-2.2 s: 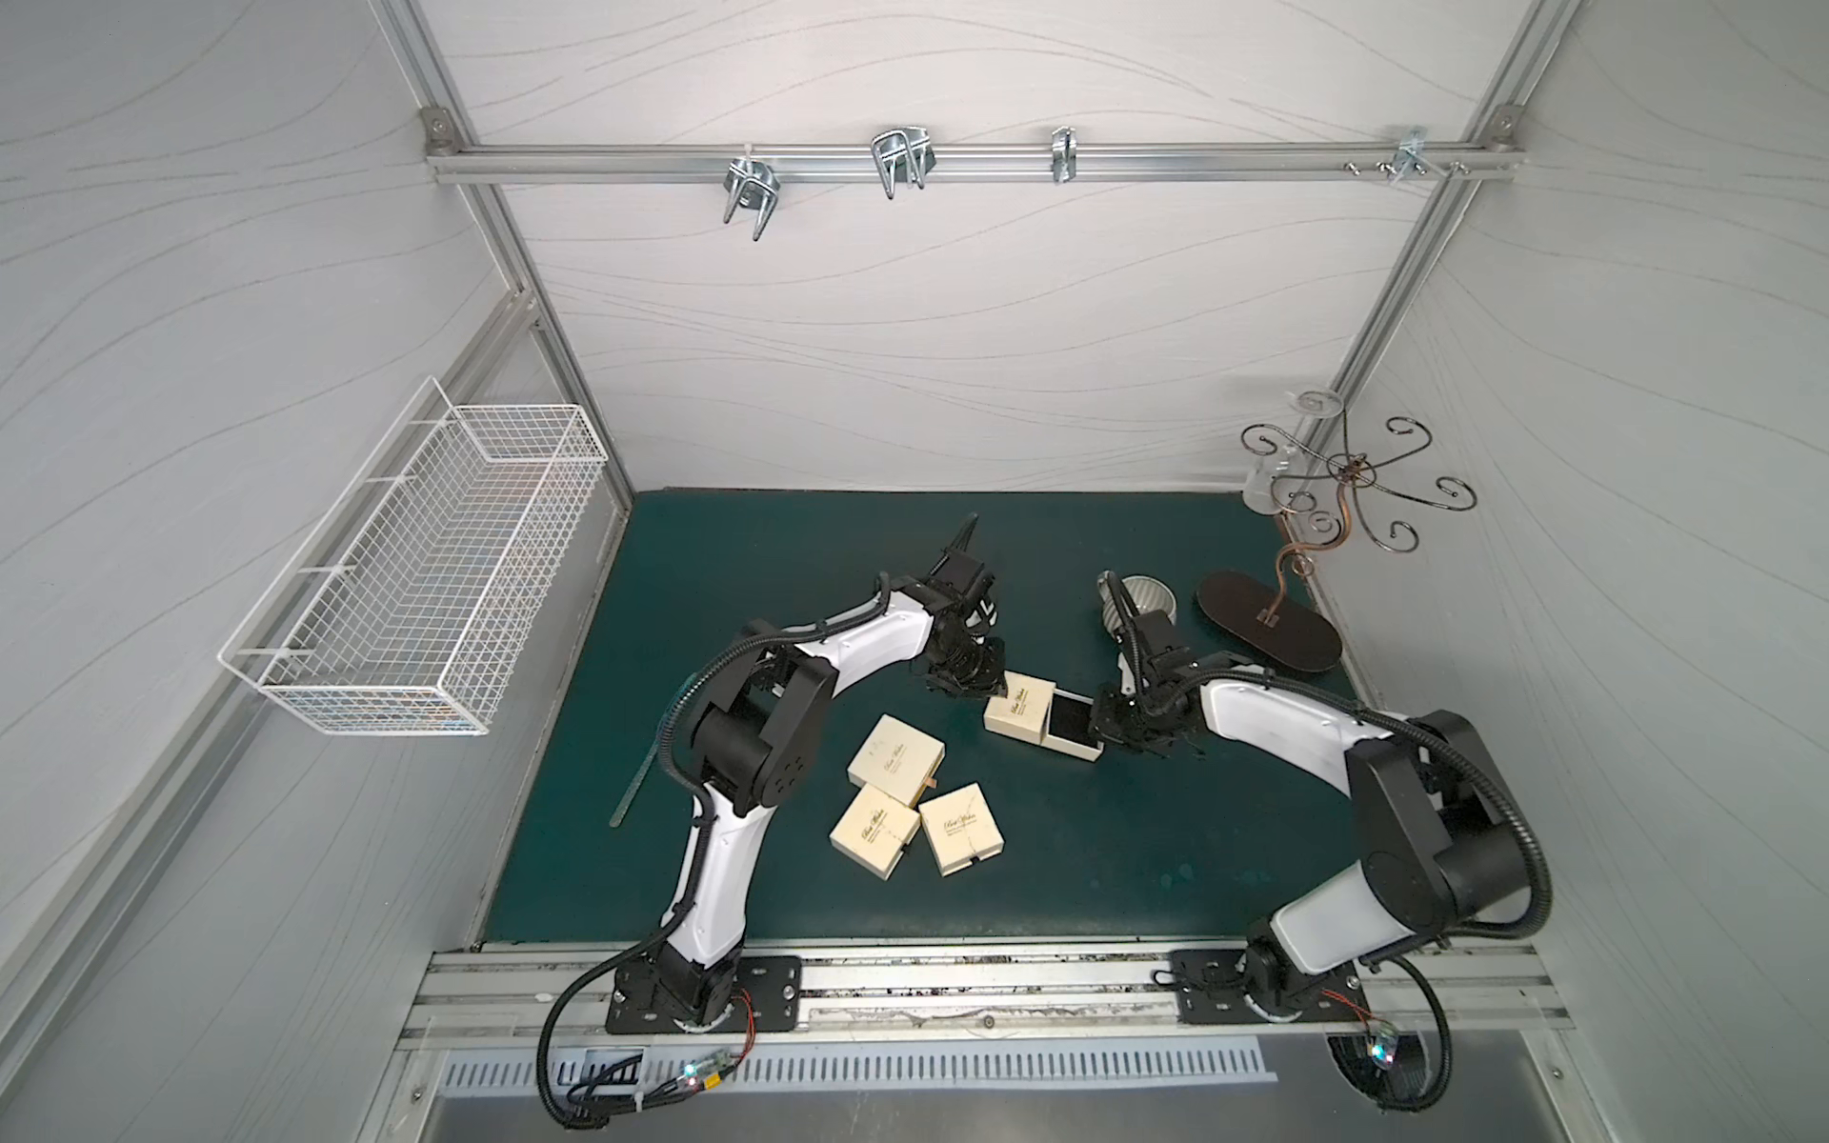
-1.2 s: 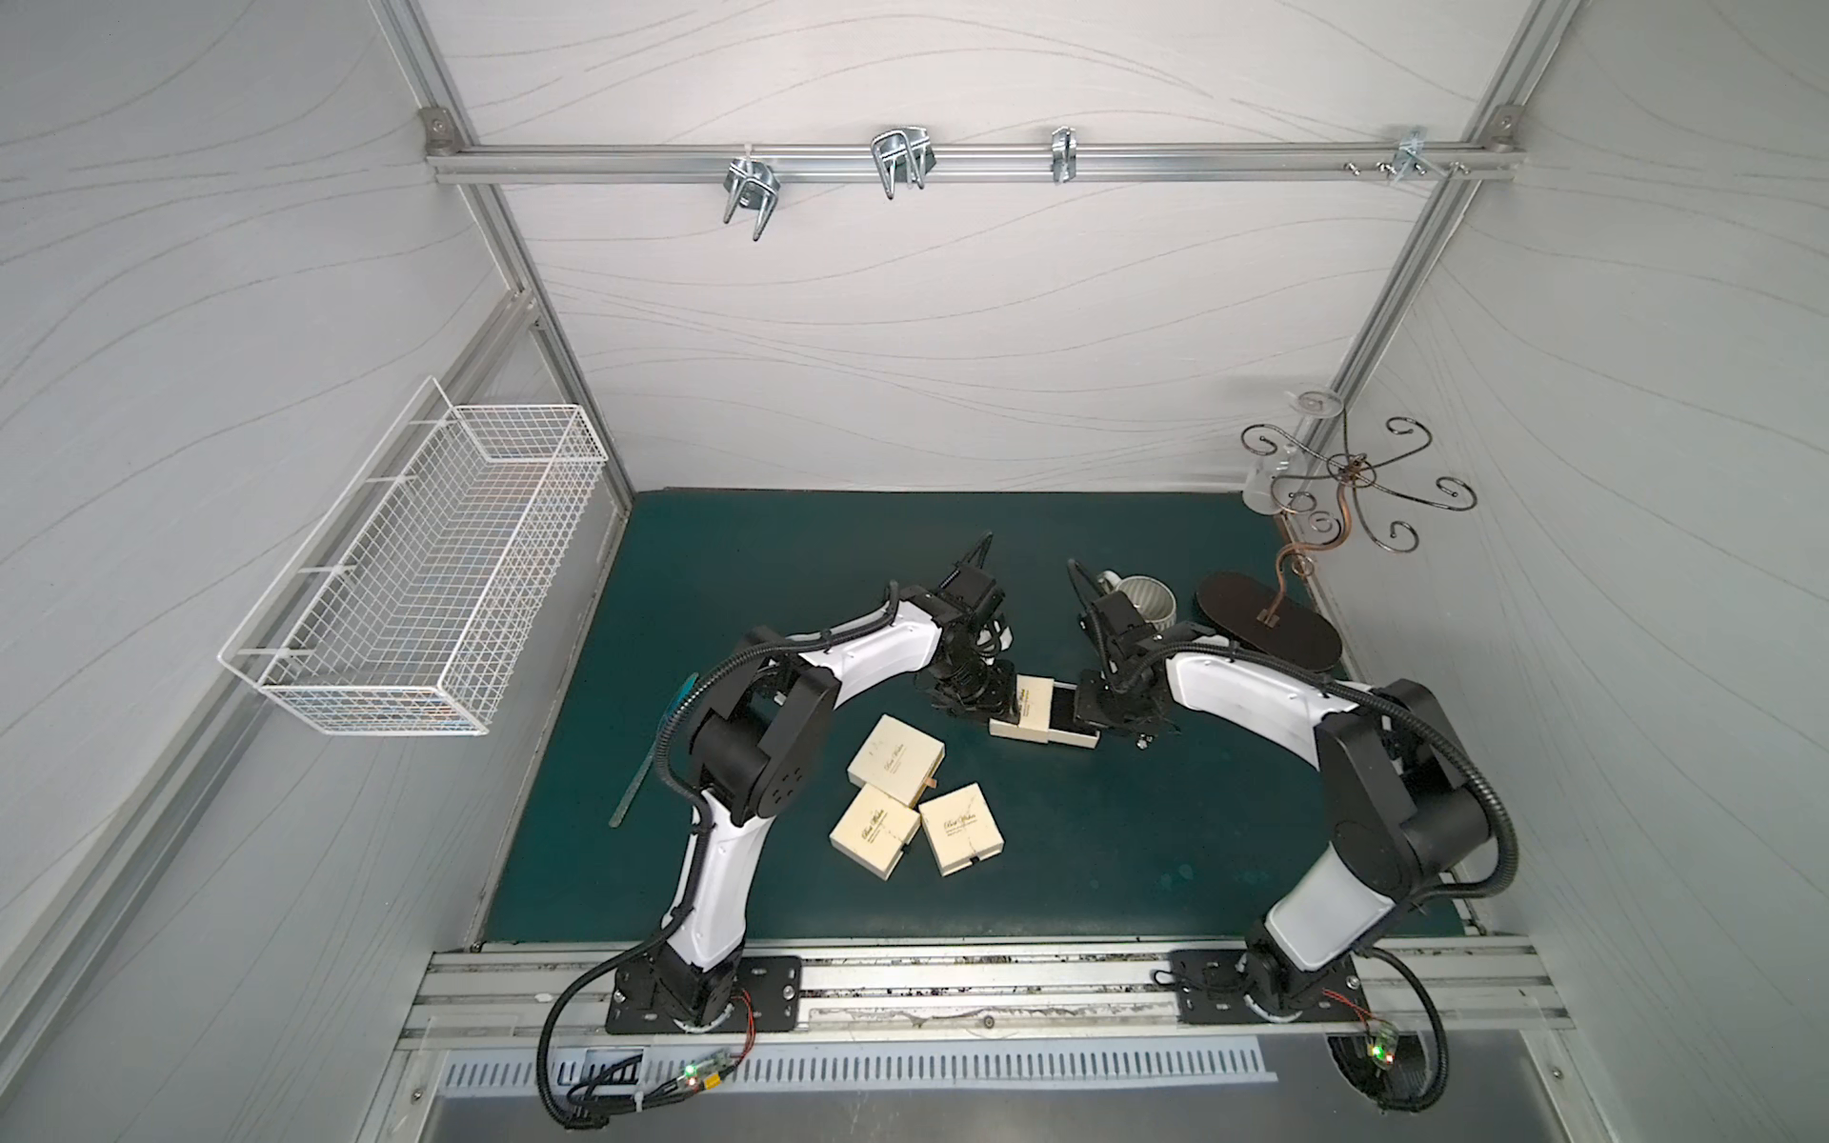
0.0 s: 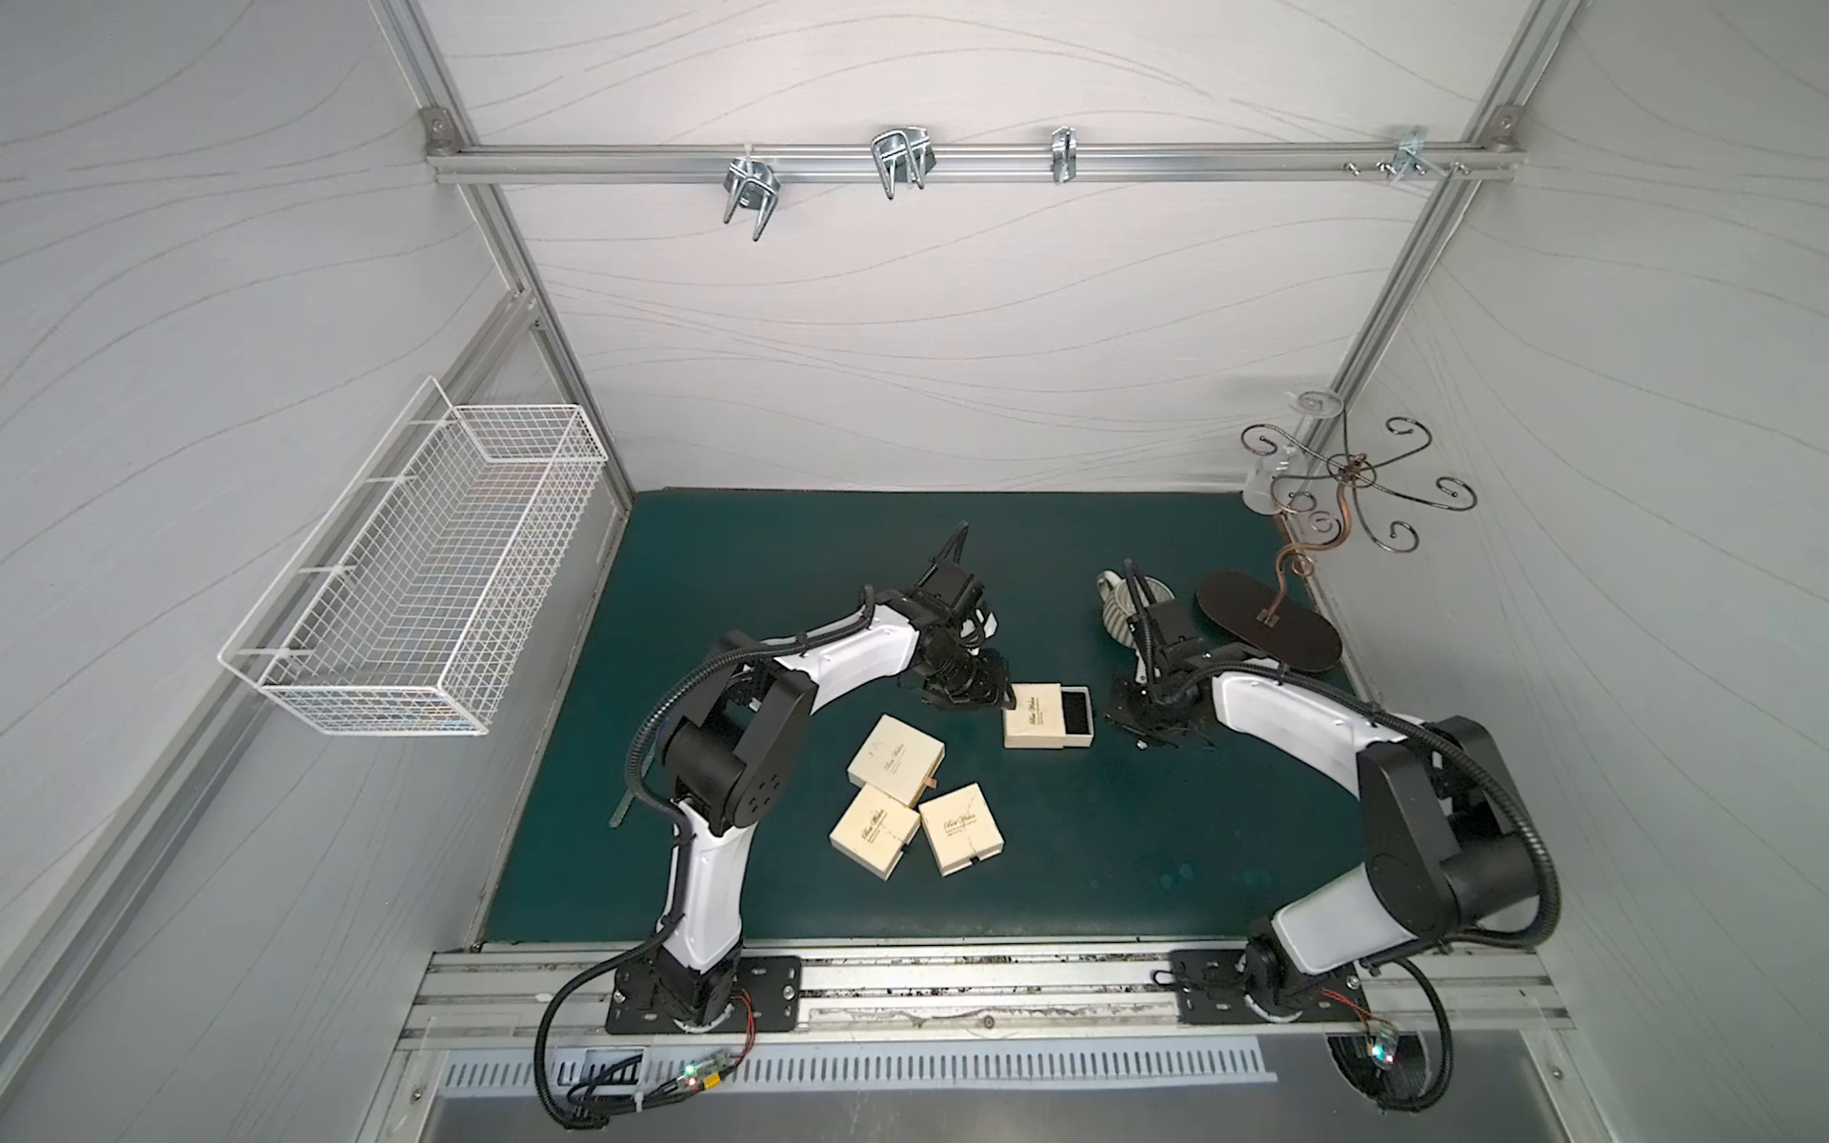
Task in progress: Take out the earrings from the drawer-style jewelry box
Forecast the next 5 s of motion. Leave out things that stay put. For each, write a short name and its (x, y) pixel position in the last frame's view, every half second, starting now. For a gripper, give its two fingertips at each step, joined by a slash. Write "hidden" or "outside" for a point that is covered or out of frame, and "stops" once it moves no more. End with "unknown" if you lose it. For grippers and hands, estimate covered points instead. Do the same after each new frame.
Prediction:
cream drawer-style jewelry box: (1049, 714) (1025, 703) (1000, 679) (983, 657) stops
cream drawer-style jewelry box: (960, 829) (960, 829) (960, 829) (960, 829) (960, 829) (960, 829) (974, 829) (1024, 805) (1021, 782) (1020, 764) (1020, 760)
left gripper: (1015, 700)/(1000, 706) (1014, 695)/(993, 703) (1000, 673)/(970, 684) (979, 686)/(951, 703) (969, 780)/(943, 810) (978, 831)/(951, 864) (1003, 846)/(977, 869) (1055, 806)/(1032, 833) (1050, 799)/(1034, 829) (1053, 784)/(1039, 808) (1052, 780)/(1036, 801)
right gripper: (1115, 723)/(1109, 709) (1075, 713)/(1069, 699) (1039, 681)/(1033, 667) (1029, 673)/(1023, 659) (1044, 719)/(1038, 705) (1058, 746)/(1052, 732) (1069, 757)/(1063, 743) (1090, 741)/(1087, 726) (1065, 743)/(1060, 726) (1056, 722)/(1050, 708) (1068, 724)/(1065, 710)

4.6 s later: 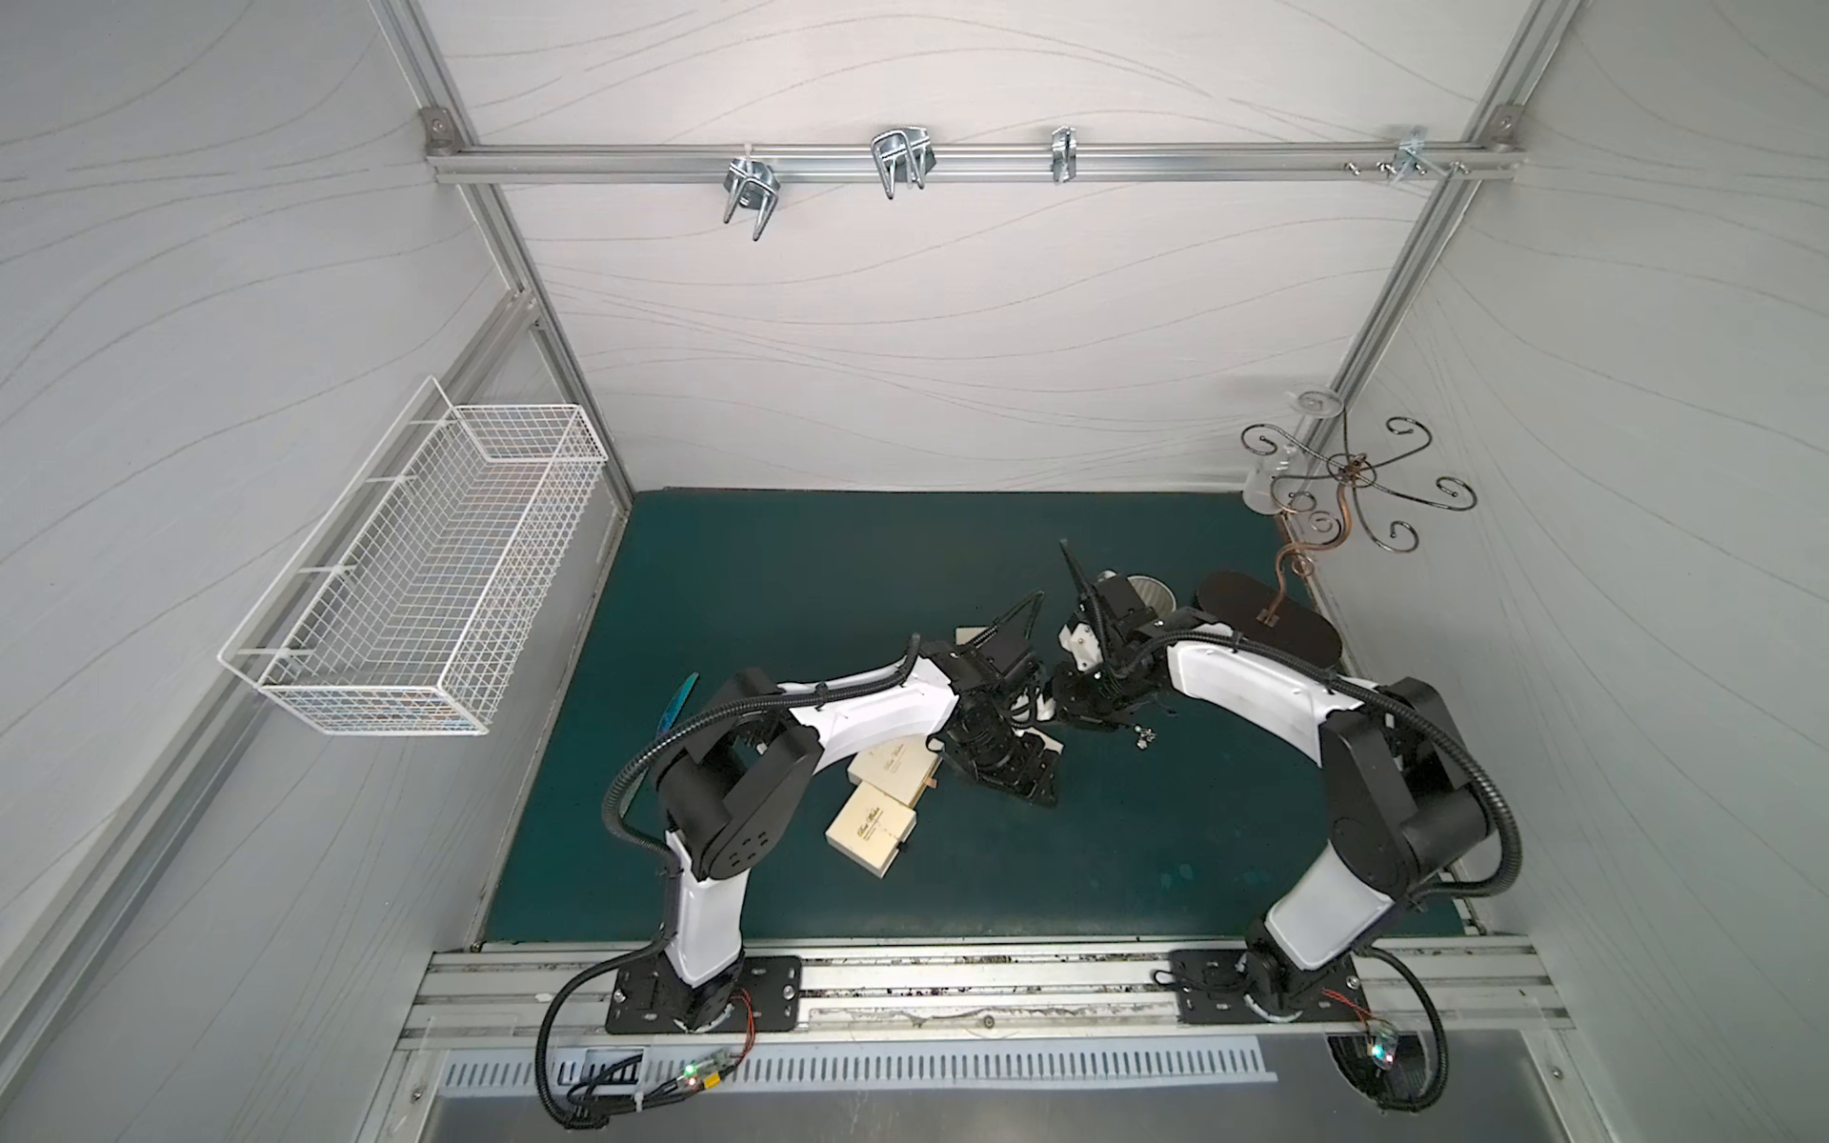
left gripper: (1055, 780)/(1040, 803) (1052, 780)/(1034, 800) (1030, 736)/(1013, 751) (1036, 753)/(1019, 766) stops
right gripper: (1055, 717)/(1049, 703) (1072, 726)/(1069, 712) (1081, 775)/(1076, 757) (1073, 773)/(1069, 756) (1073, 769)/(1070, 755) (1069, 772)/(1066, 757) (1064, 768)/(1061, 757) (1069, 768)/(1069, 759) (1086, 774)/(1086, 766) stops

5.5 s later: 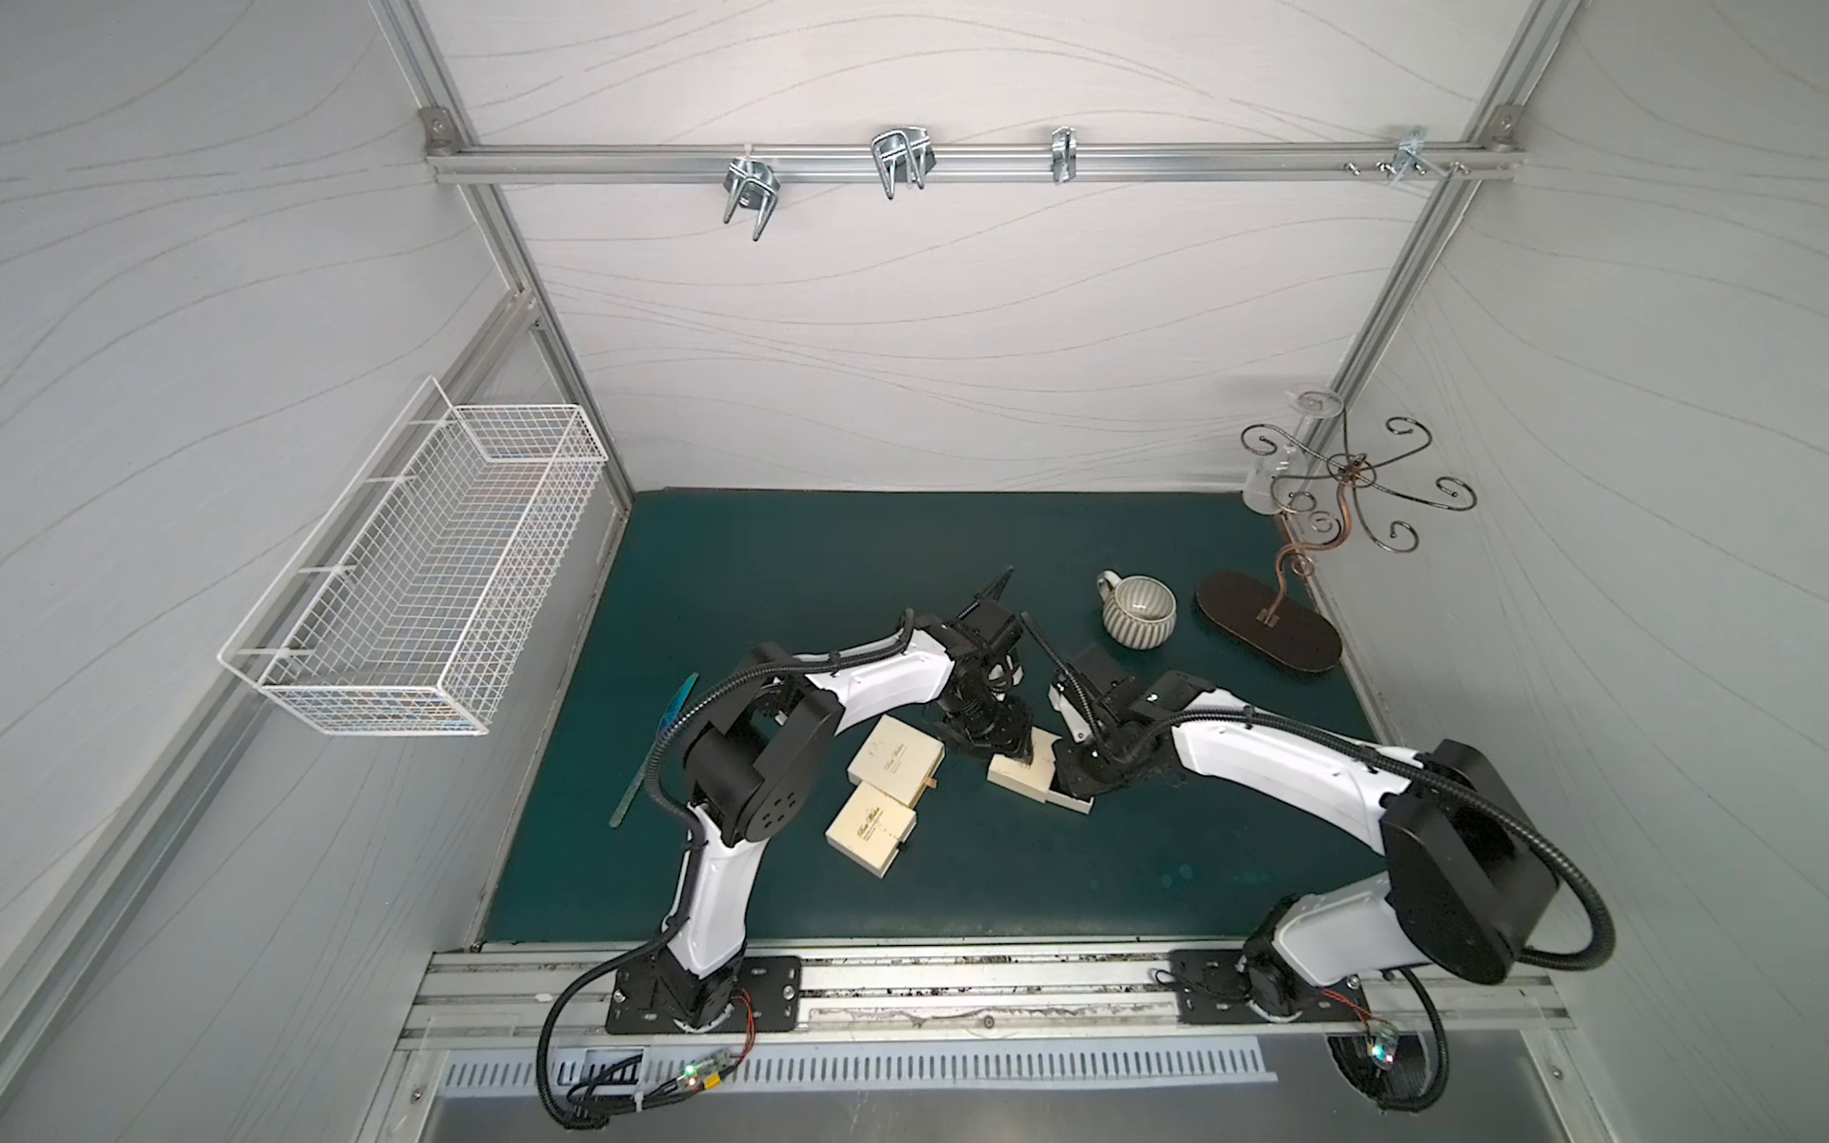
right gripper: (1060, 792)/(1055, 780) (1057, 792)/(1052, 780) (1078, 784)/(1072, 772) (1088, 780)/(1083, 769) (1063, 791)/(1058, 780) (1070, 786)/(1068, 778) (1122, 769)/(1119, 760) (1149, 750)/(1146, 741) (1145, 748)/(1141, 736) (1120, 755)/(1115, 744) (1082, 760)/(1079, 749)

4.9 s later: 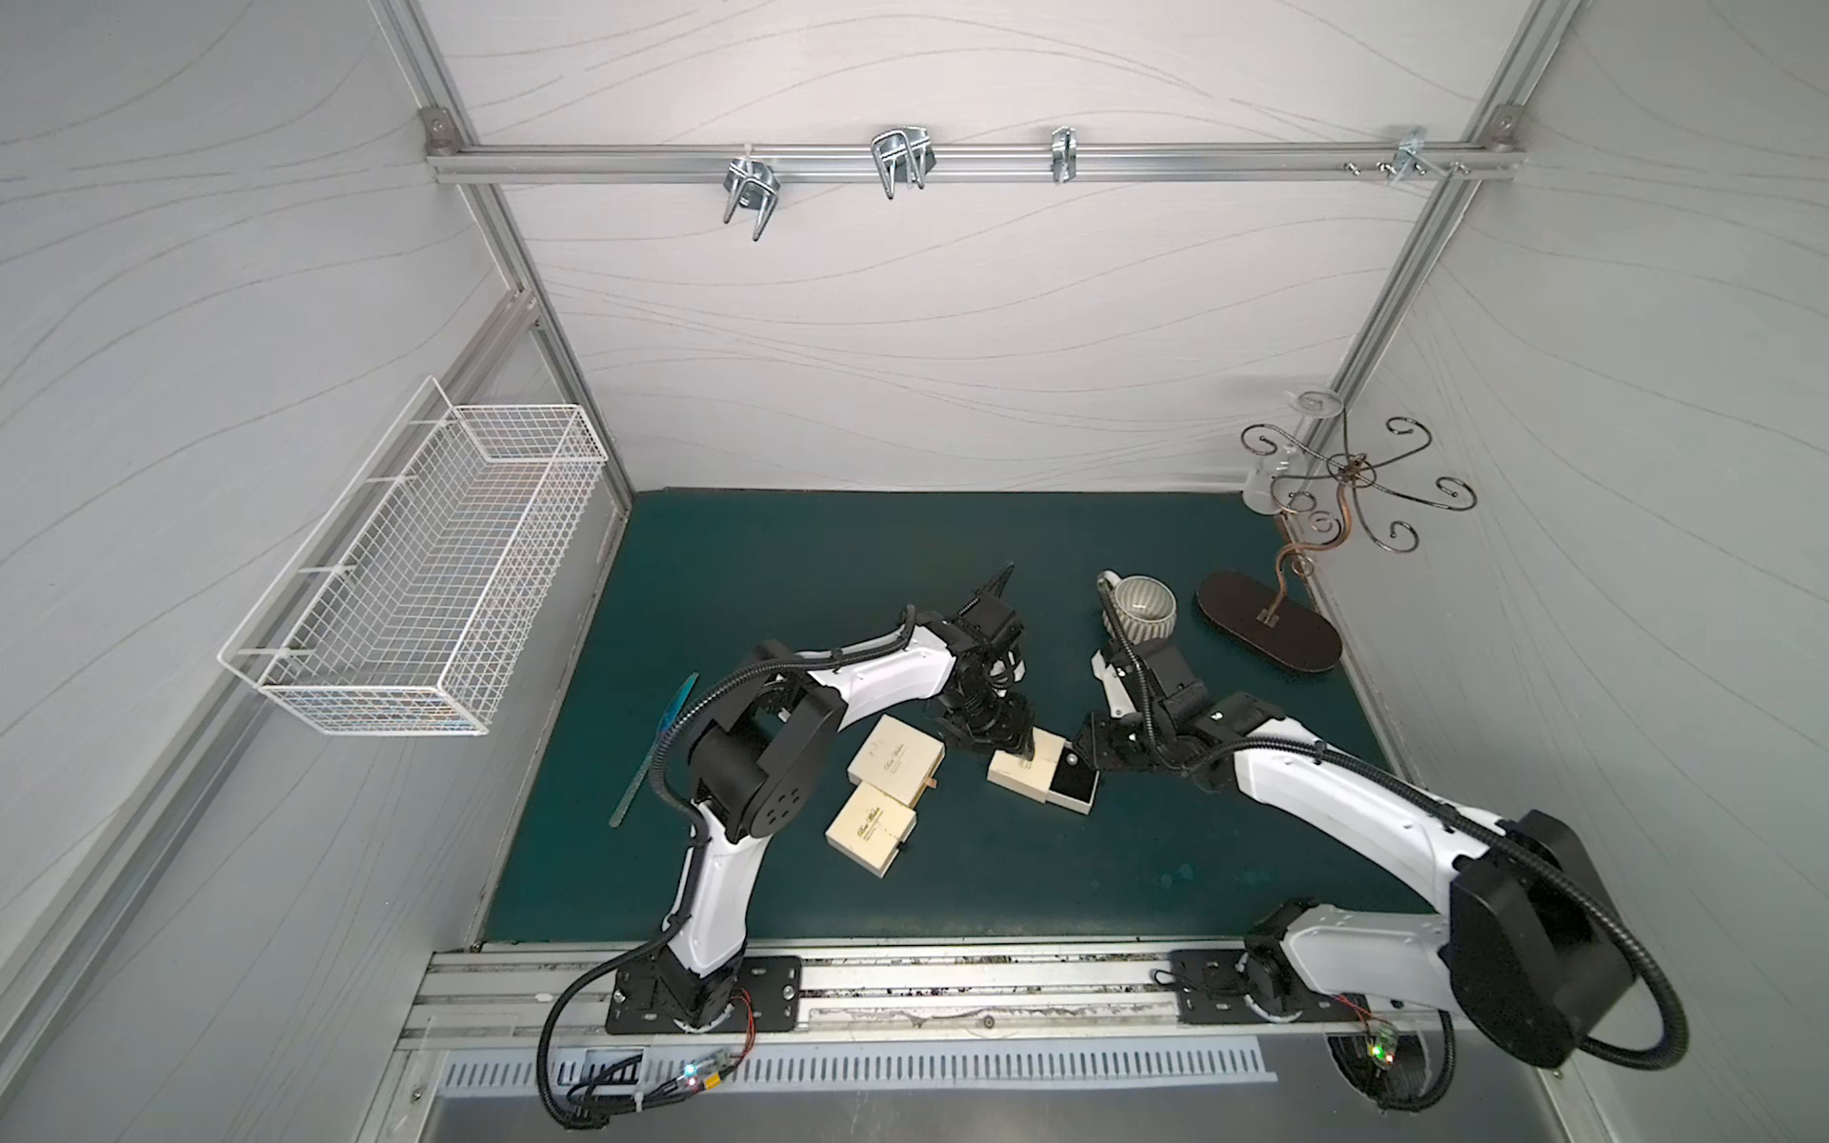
right gripper: (1083, 760)/(1080, 749) (1076, 762)/(1073, 751) (1069, 763)/(1066, 752) (1069, 764)/(1066, 753) (1069, 766)/(1066, 757) (1071, 769)/(1068, 760) (1078, 769)/(1075, 761) (1110, 771)/(1107, 762) (1135, 769)/(1132, 761) (1139, 776)/(1135, 765) (1121, 789)/(1116, 777)

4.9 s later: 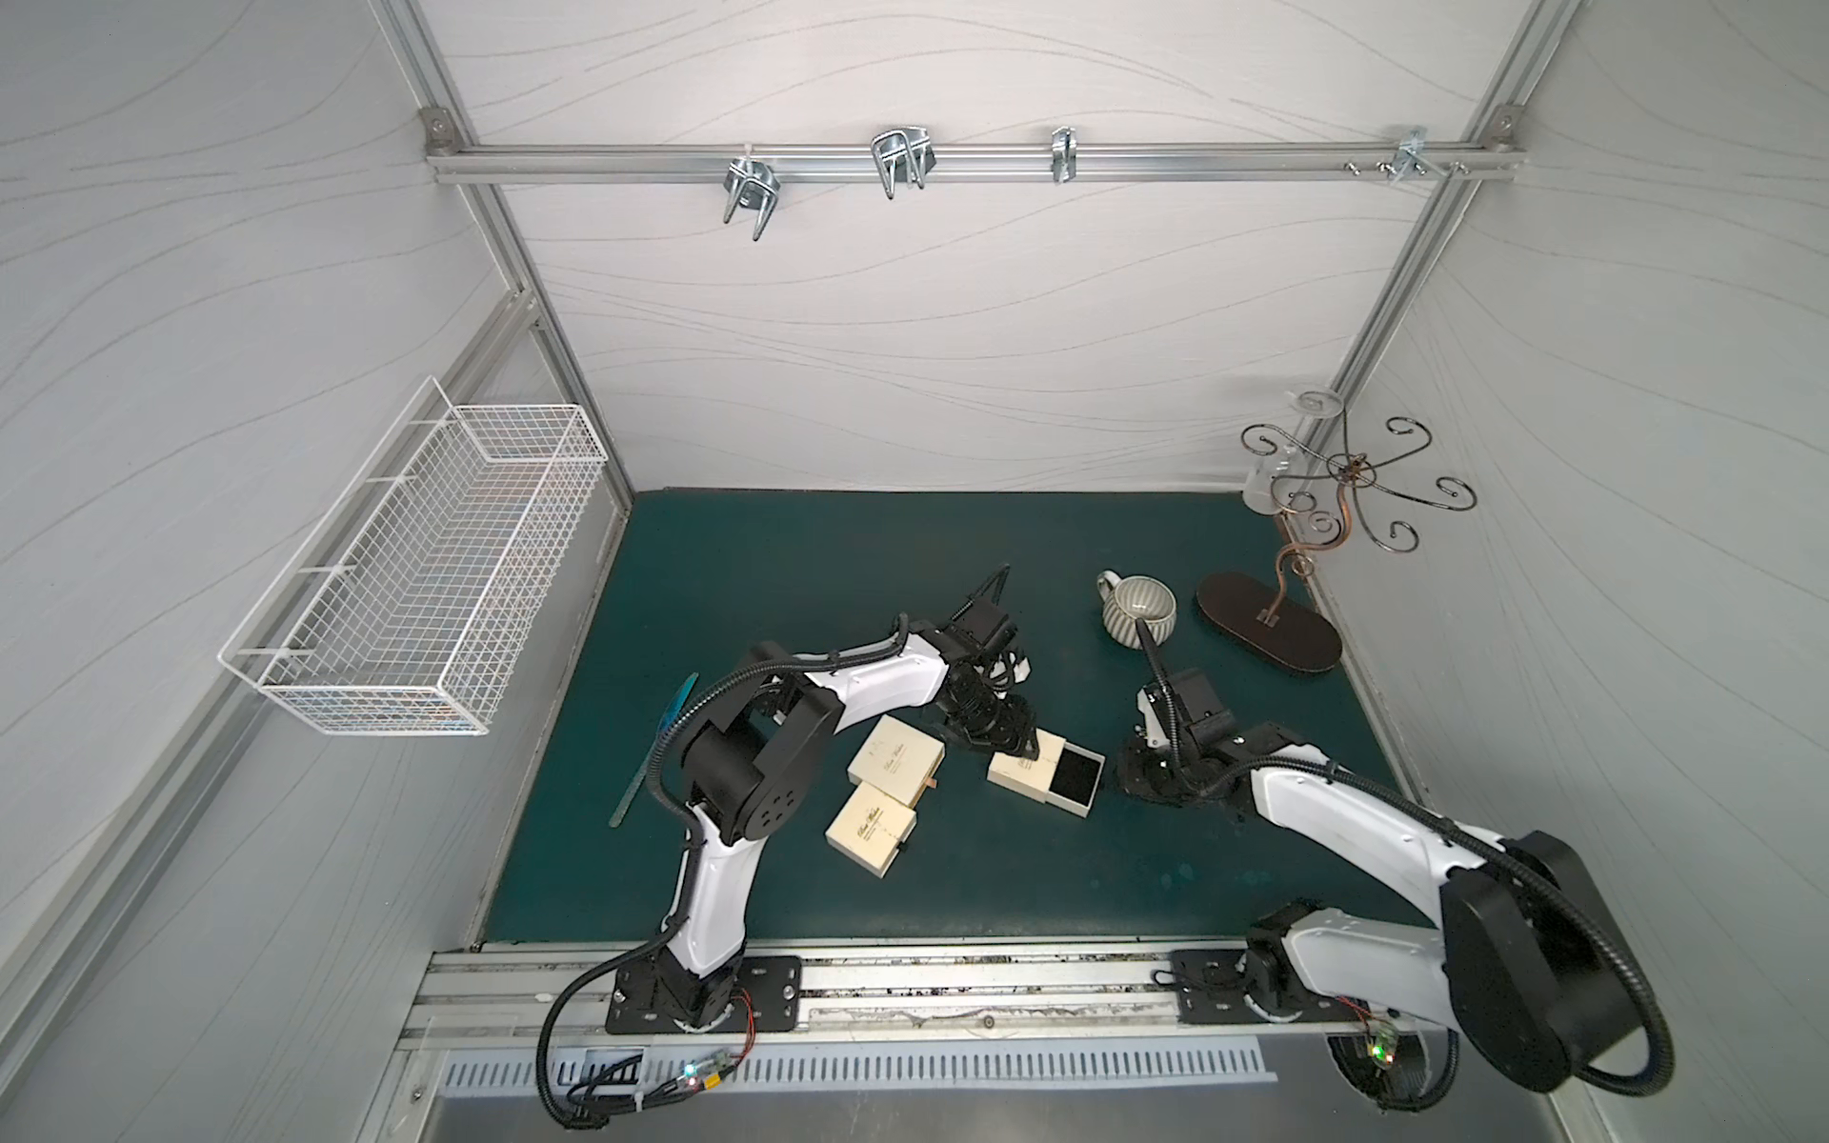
cream drawer-style jewelry box: (1046, 772) (1049, 774) (1040, 771) (1031, 768) (1021, 750) (1017, 717) (1015, 700) stops
cream drawer-style jewelry box: (897, 763) (897, 763) (897, 763) (897, 763) (897, 763) (897, 763) (897, 763) (905, 766) (949, 781) (998, 795) (1013, 786)
left gripper: (1037, 752)/(1020, 757) (1043, 757)/(1026, 763) (1041, 756)/(1024, 763) (1039, 755)/(1021, 763) (1028, 736)/(1012, 747) (1004, 696)/(991, 713) (960, 714)/(926, 730) (927, 761)/(868, 772) (965, 772)/(916, 778) (1012, 785)/(973, 787) (1027, 780)/(990, 781)
right gripper: (1126, 789)/(1120, 777) (1109, 789)/(1106, 777) (1093, 784)/(1090, 773) (1077, 780)/(1074, 768) (1067, 755)/(1064, 742) (1078, 714)/(1073, 698) (1086, 721)/(1080, 704) (1084, 758)/(1076, 741) (1069, 772)/(1061, 755) (1055, 788)/(1049, 772) (1076, 788)/(1070, 772)

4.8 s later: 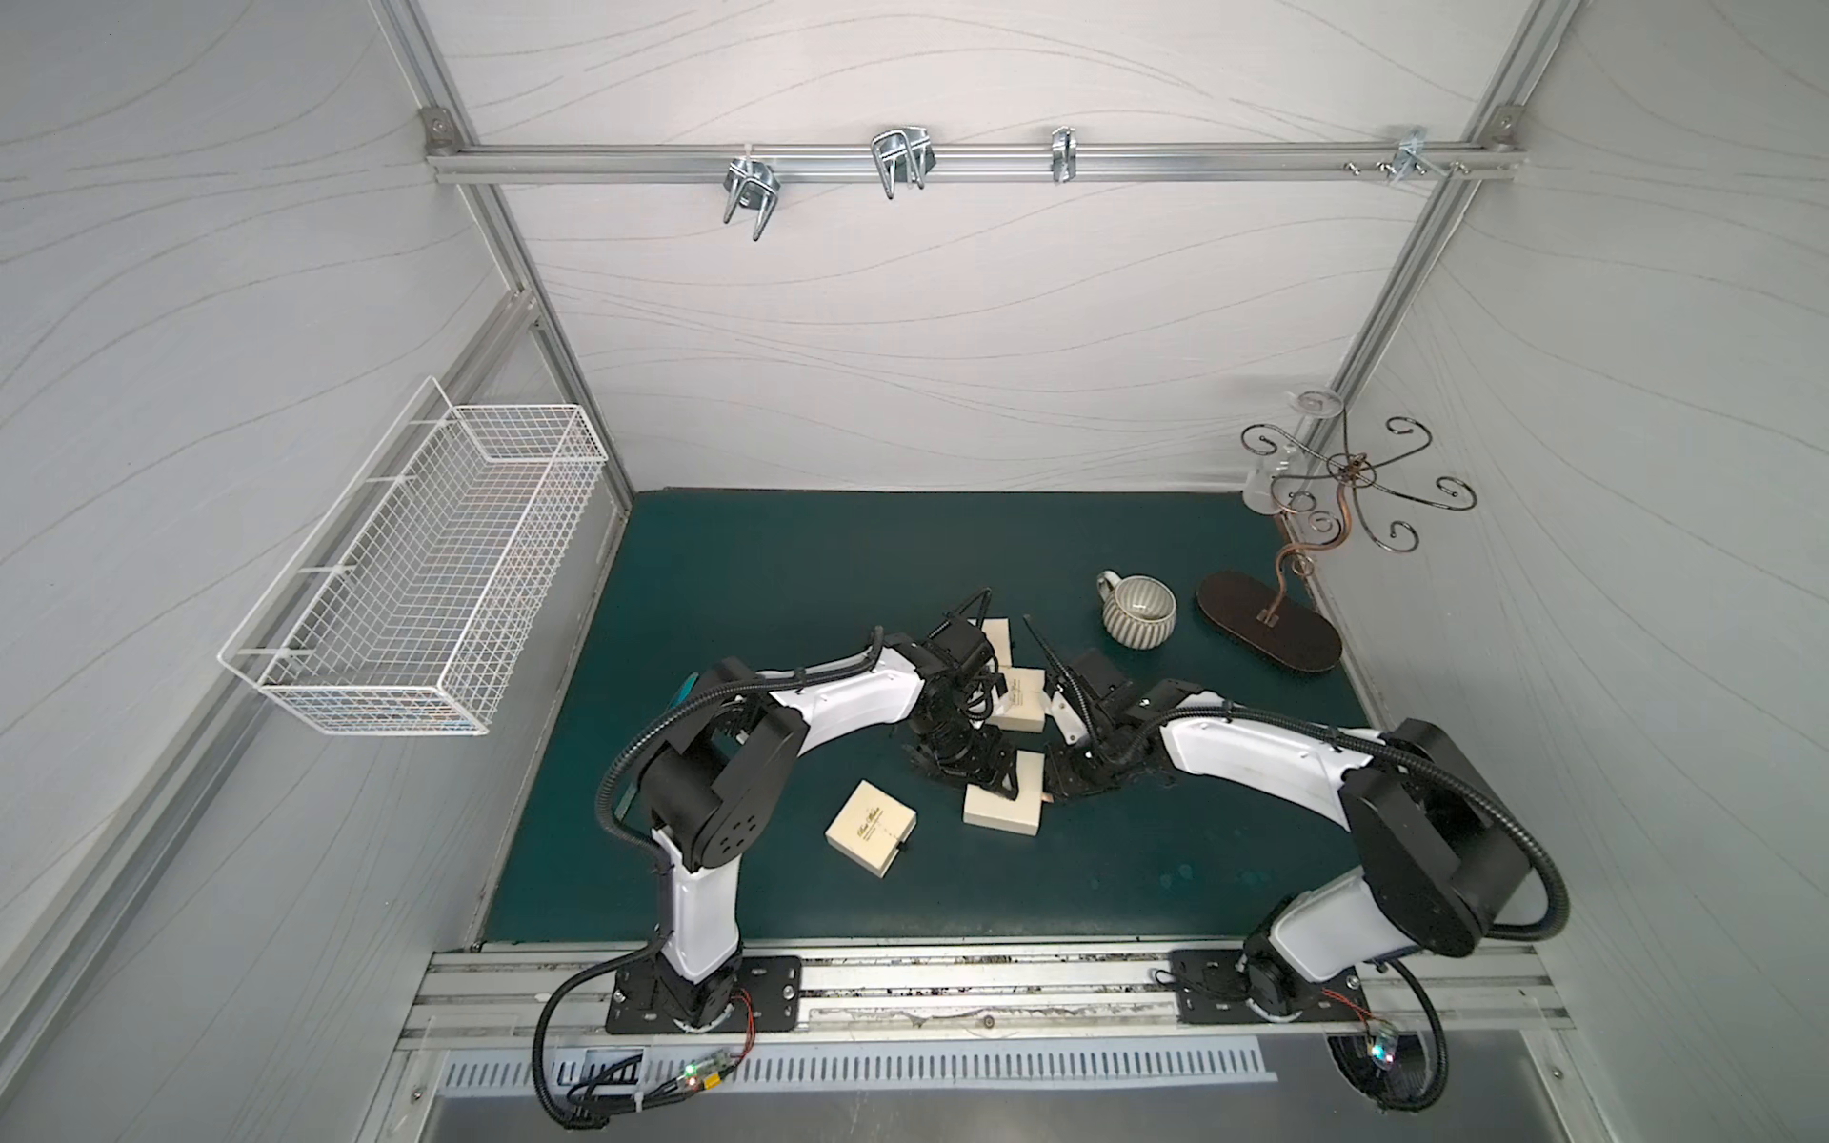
cream drawer-style jewelry box: (1003, 792) (1029, 777) (1028, 777) (1027, 777) (1026, 777) (1024, 777) (1028, 776) (1038, 773) (1040, 768) (1032, 759) (1023, 749)
left gripper: (1017, 789)/(980, 789) (1040, 766)/(1006, 769) (1039, 765)/(1005, 768) (1038, 764)/(1004, 767) (1037, 763)/(1002, 766) (1034, 763)/(999, 766) (1029, 760)/(997, 761) (1025, 751)/(999, 751) (1021, 744)/(998, 746) (1015, 740)/(993, 746) (1008, 736)/(988, 746)
right gripper: (1052, 794)/(1046, 780) (1112, 777)/(1106, 760) (1101, 781)/(1097, 763) (1091, 785)/(1088, 766) (1082, 788)/(1079, 769) (1074, 787)/(1071, 771) (1073, 784)/(1072, 770) (1083, 780)/(1083, 769) (1091, 780)/(1091, 768) (1105, 780)/(1102, 767) (1118, 780)/(1113, 766)

